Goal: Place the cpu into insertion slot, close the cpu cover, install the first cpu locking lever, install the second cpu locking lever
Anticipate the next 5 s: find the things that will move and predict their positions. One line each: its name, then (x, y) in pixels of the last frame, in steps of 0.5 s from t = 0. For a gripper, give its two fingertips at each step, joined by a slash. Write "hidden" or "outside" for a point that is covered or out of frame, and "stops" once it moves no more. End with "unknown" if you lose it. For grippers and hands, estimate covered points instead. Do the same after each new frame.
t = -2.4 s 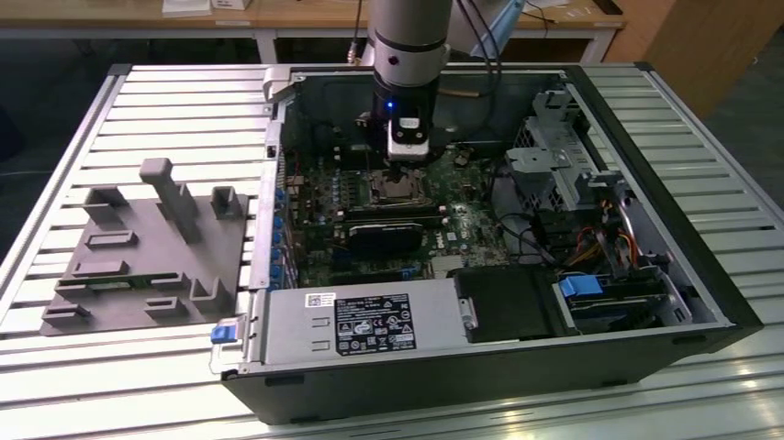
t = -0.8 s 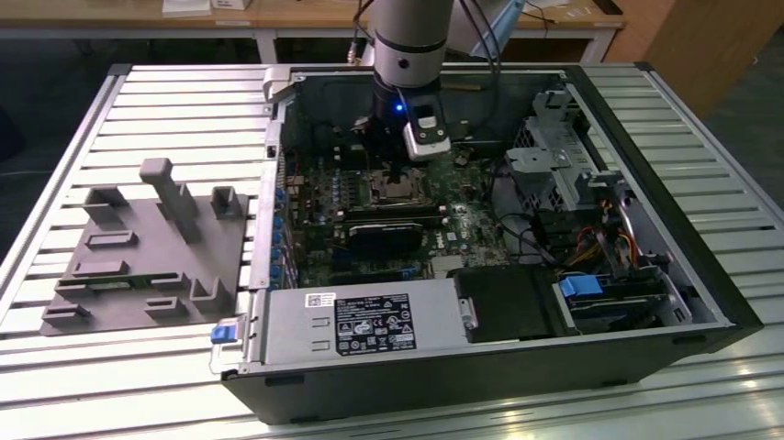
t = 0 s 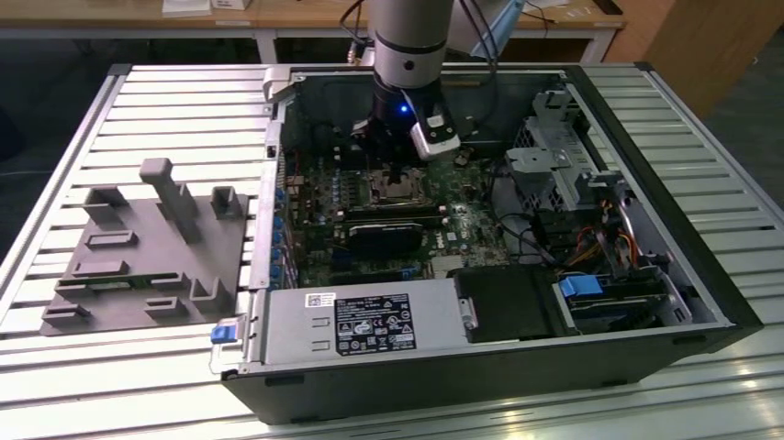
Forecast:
gripper: (397, 179)/(397, 179) (397, 179)/(396, 179) (397, 180)/(397, 180) (397, 180)/(397, 180) (397, 181)/(396, 181) (390, 182)/(390, 182) (385, 183)/(385, 183) (383, 185)/(383, 185) stops

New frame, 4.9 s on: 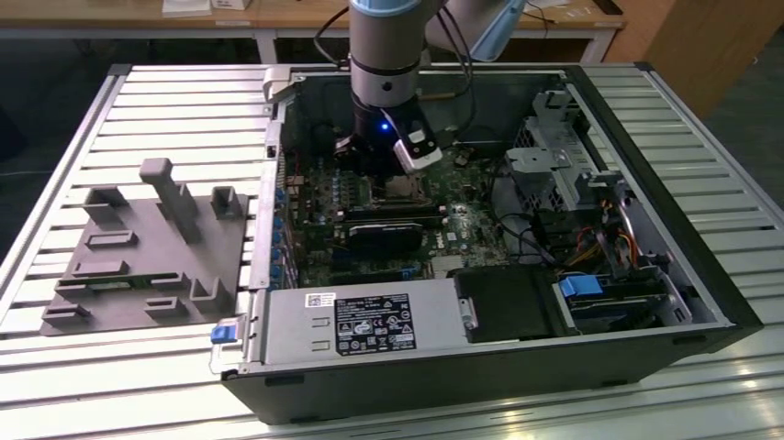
gripper: (381, 191)/(381, 191) (381, 191)/(381, 191) (382, 188)/(381, 188) (382, 186)/(382, 186) (391, 186)/(390, 186) (399, 185)/(398, 185) (399, 183)/(399, 183) (400, 179)/(399, 179) (401, 177)/(401, 177) stops

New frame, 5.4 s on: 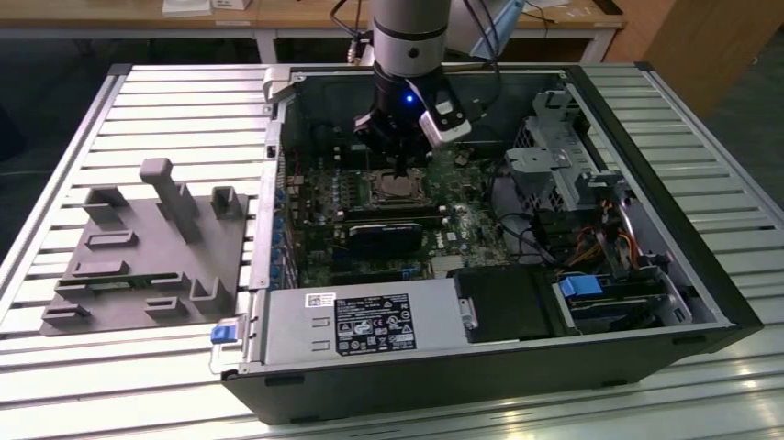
gripper: (402, 172)/(402, 172) (401, 172)/(401, 172) (396, 172)/(396, 172) (391, 173)/(390, 173) (384, 173)/(384, 173) (380, 173)/(379, 173) (376, 173)/(375, 173) (374, 173)/(373, 173) (374, 169)/(373, 169) (374, 164)/(373, 164) (374, 161)/(373, 161)

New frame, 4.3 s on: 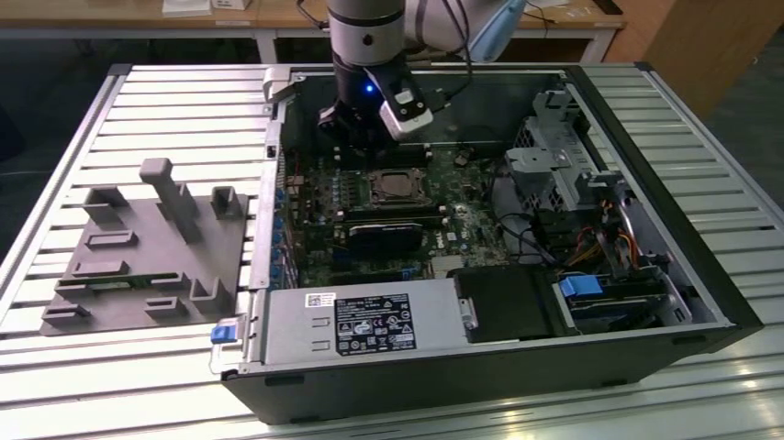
gripper: (374, 166)/(373, 166) (374, 162)/(373, 162) (373, 161)/(373, 161) (370, 162)/(370, 162) (367, 158)/(366, 158) (363, 150)/(363, 150) (361, 142)/(361, 142) (360, 140)/(359, 140) (360, 141)/(359, 141) (364, 142)/(364, 142) (375, 142)/(374, 142)

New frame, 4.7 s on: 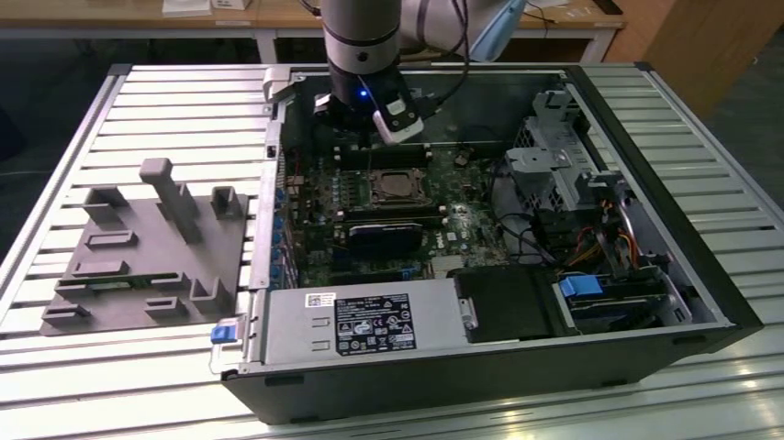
metal cpu locking lever: (370, 156) (381, 159) (390, 161) stops
gripper: (368, 142)/(367, 142) (380, 142)/(380, 142) (391, 142)/(391, 142) (393, 142)/(393, 142) (396, 143)/(395, 143) (398, 145)/(397, 145) (398, 149)/(398, 149) (400, 152)/(399, 152) stops

